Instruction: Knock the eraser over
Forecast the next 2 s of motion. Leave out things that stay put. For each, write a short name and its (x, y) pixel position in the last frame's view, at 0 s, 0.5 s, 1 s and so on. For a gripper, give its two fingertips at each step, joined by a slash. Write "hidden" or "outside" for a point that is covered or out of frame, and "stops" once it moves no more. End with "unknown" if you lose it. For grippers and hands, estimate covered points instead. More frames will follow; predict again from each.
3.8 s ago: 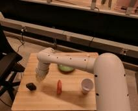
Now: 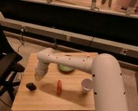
black and gray eraser: (31, 87) (31, 88) (31, 88) (30, 92) (30, 98)
robot's right gripper: (38, 81)/(37, 80) (36, 82)/(35, 81) (35, 84)/(34, 84) (37, 88)/(33, 86) (35, 86)/(34, 86)

